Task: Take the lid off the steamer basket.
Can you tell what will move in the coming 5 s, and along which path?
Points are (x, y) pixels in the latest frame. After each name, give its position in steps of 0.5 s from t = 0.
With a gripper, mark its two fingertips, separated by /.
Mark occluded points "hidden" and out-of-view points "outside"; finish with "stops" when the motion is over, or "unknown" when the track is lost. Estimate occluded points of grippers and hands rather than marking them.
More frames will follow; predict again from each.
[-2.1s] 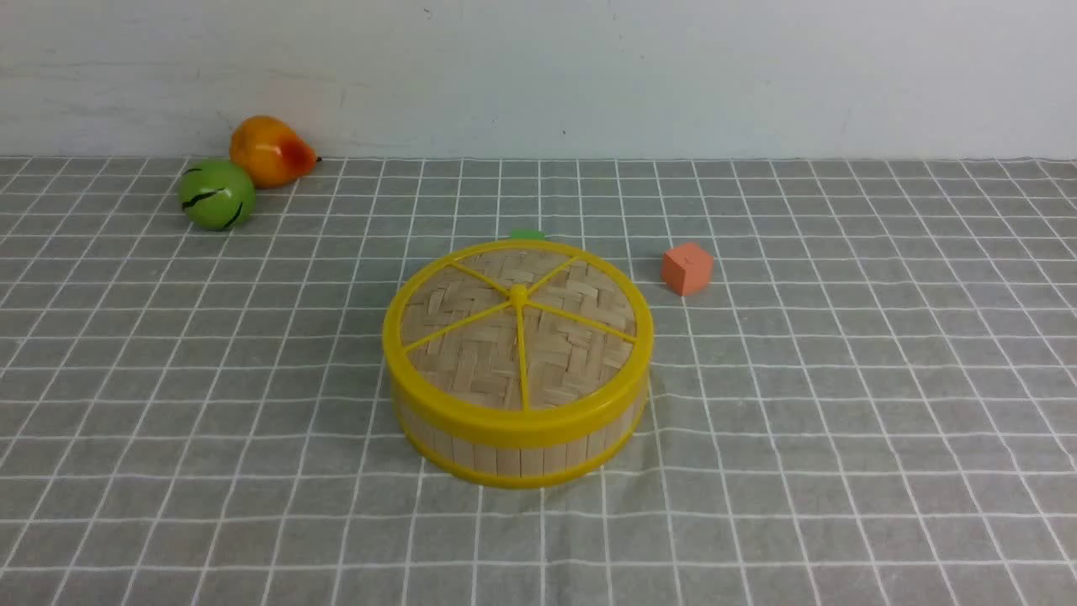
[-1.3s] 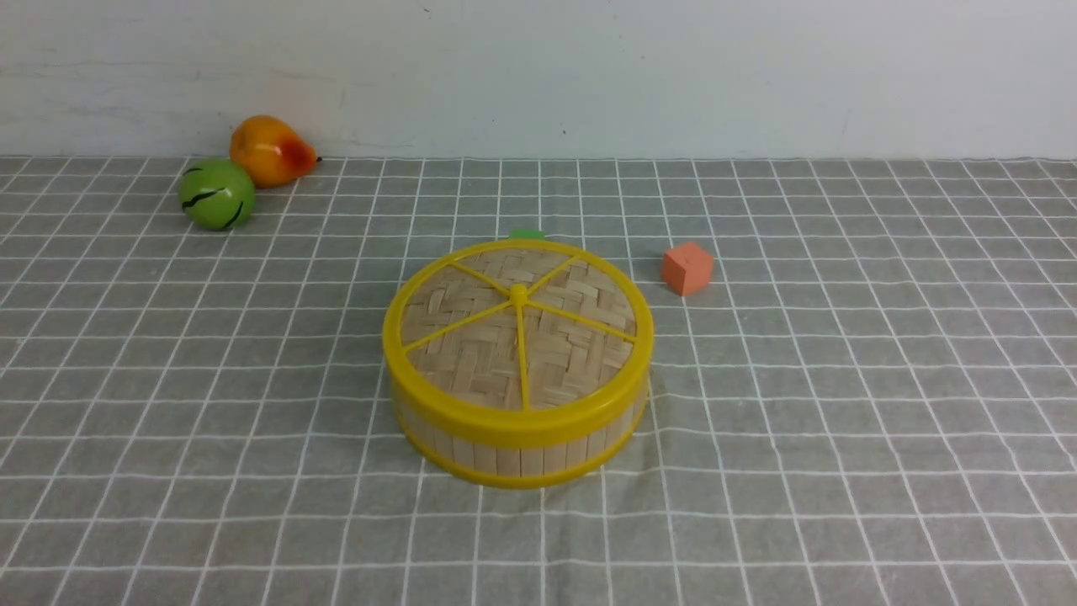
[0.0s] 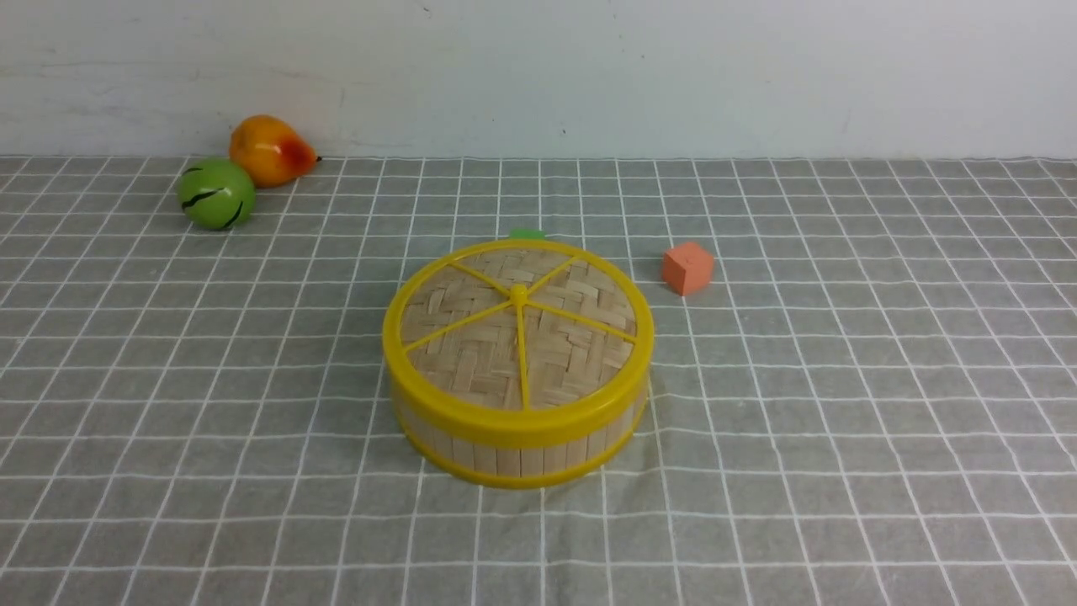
yellow-rimmed woven steamer lid: (518, 338) (518, 338) (518, 338) (518, 338) (518, 338) (518, 338) (518, 338) (514, 311) (466, 216) (314, 295) (239, 353)
robot's left gripper: outside outside (316, 162)/(316, 162) (500, 220)/(506, 222) (491, 251)/(539, 266) (501, 256)/(539, 270) (502, 291)/(539, 305) (515, 294)/(529, 299) (443, 99)/(459, 103) (180, 190)/(197, 191) (230, 312)/(245, 312)

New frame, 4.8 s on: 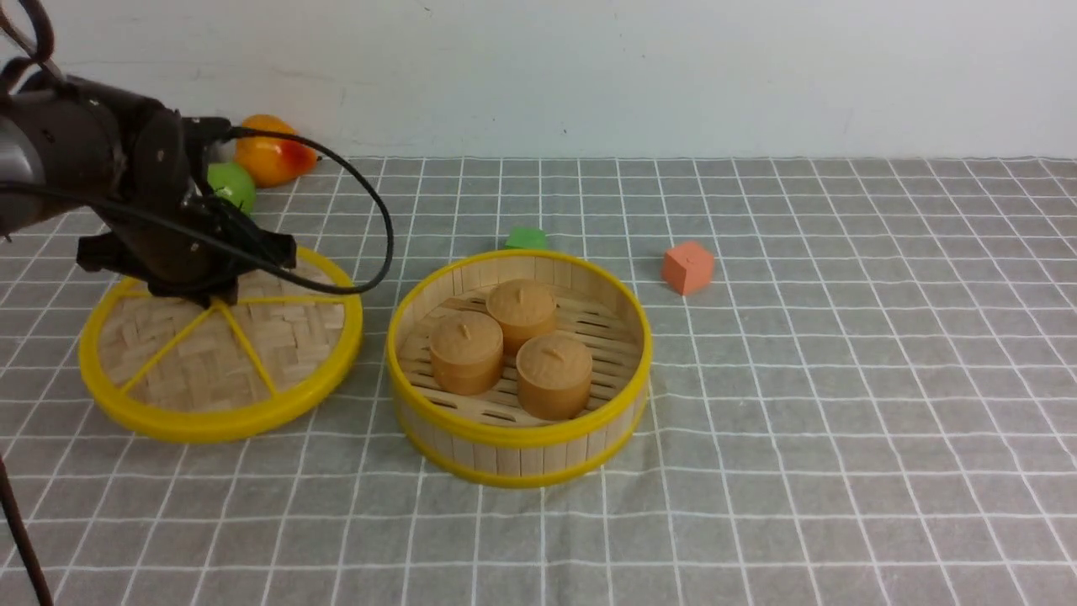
yellow-rimmed woven steamer lid: (222, 342) (264, 370) stops
robot's left gripper: (211, 288)/(227, 288) (257, 333)/(272, 333) (223, 254)/(276, 250) (91, 115)/(91, 115) (38, 552)/(38, 552) (32, 587)/(32, 587) outside outside outside stops

